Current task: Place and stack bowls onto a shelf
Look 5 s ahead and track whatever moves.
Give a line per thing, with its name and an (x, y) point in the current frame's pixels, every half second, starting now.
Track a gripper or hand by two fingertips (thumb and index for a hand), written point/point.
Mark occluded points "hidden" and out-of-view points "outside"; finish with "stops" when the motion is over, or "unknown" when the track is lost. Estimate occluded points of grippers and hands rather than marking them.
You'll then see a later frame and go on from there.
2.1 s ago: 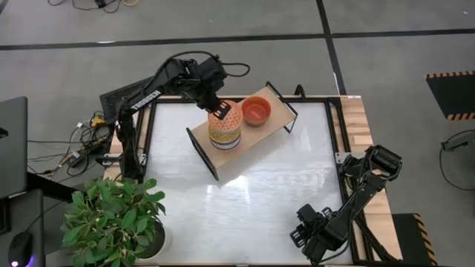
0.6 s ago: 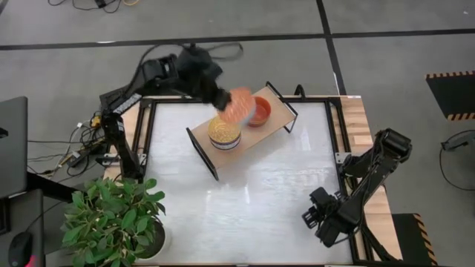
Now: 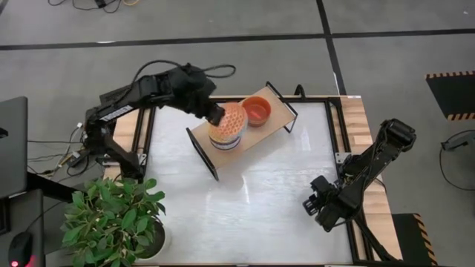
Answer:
robot's left gripper: (224, 112)/(224, 112) (219, 115)/(219, 115) (214, 116)/(214, 116) (214, 118)/(214, 118) (213, 115)/(217, 117) (216, 109)/(220, 110) (216, 110)/(216, 111) (217, 115)/(217, 115) (218, 117)/(218, 117) (198, 128)/(198, 128) (158, 134)/(158, 134)
robot's right gripper: (311, 197)/(319, 192) (311, 196)/(318, 190) (311, 195)/(319, 190) (311, 194)/(319, 189) (311, 194)/(319, 189) (310, 193)/(318, 188) (309, 193)/(317, 188) (309, 194)/(317, 189) (300, 193)/(307, 188) (275, 180)/(277, 170) (311, 130)/(312, 120)

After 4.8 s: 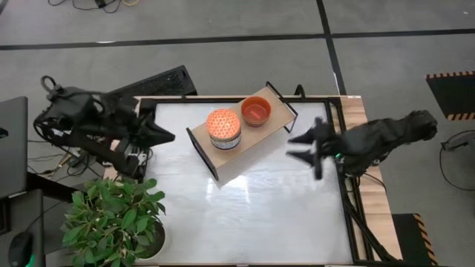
human hand: outside outside outside outside outside outside outside (2, 258)/(16, 248) (7, 249)/(24, 244) (12, 240)/(31, 240) (13, 238)/(32, 239)
robot's left gripper: (175, 138)/(175, 138) (154, 136)/(154, 136) (157, 142)/(157, 142) (174, 160)/(174, 160) (180, 167)/(180, 167) (183, 169)/(183, 169) stops
robot's right gripper: (288, 152)/(289, 141) (333, 120)/(332, 112) (325, 131)/(325, 124) (310, 153)/(310, 145) (300, 162)/(299, 154) (299, 158)/(299, 150) stops

